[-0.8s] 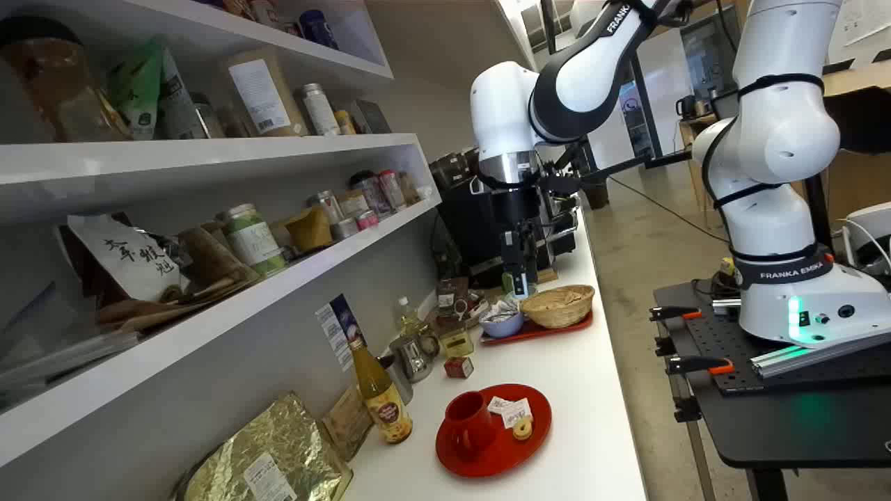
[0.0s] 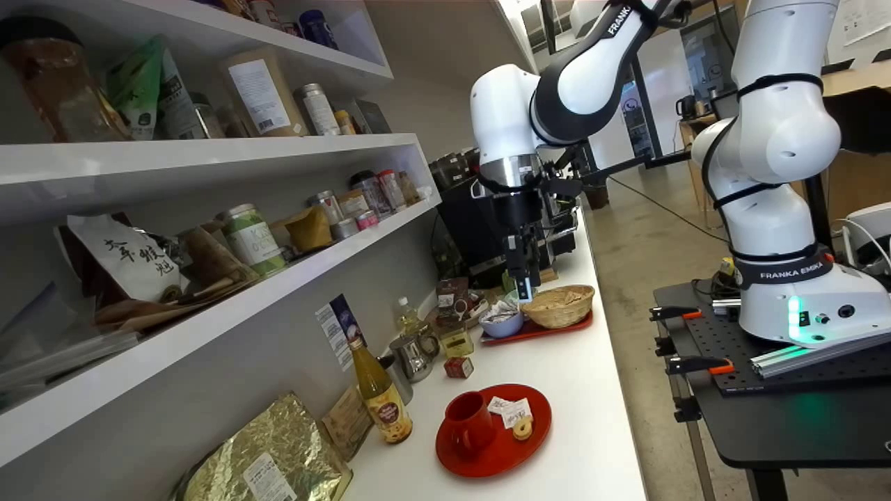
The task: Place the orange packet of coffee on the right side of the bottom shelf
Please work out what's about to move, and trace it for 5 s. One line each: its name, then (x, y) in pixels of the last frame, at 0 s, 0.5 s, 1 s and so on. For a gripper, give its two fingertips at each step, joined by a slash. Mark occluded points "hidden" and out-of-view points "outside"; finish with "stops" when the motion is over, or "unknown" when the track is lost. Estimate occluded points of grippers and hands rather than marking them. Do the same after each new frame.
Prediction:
orange coffee packet: hidden hidden hidden hidden hidden hidden hidden hidden hidden (433, 443) (435, 329)
gripper: (532, 287)/(524, 302) (590, 369)/(600, 395) (564, 449)/(579, 491) (485, 488)/outside outside outside outside outside outside (464, 462)/(464, 463) (450, 329)/(450, 330)

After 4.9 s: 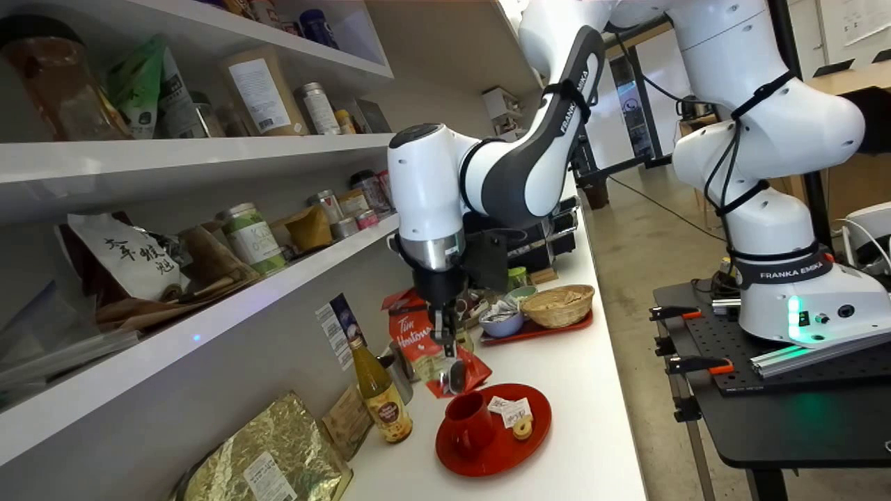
orange coffee packet: (432, 344) (446, 289) (461, 234) (447, 203) (416, 191) (401, 188) (397, 191) stops
gripper: (448, 357)/(448, 358) (461, 268)/(461, 268) (476, 223)/(476, 223) (452, 195)/(451, 196) (415, 184)/(415, 184) (398, 174)/(397, 174) (395, 185)/(395, 185) (392, 191)/(389, 192) (402, 187)/(388, 194) (415, 177)/(396, 185) (415, 194)/(395, 199)

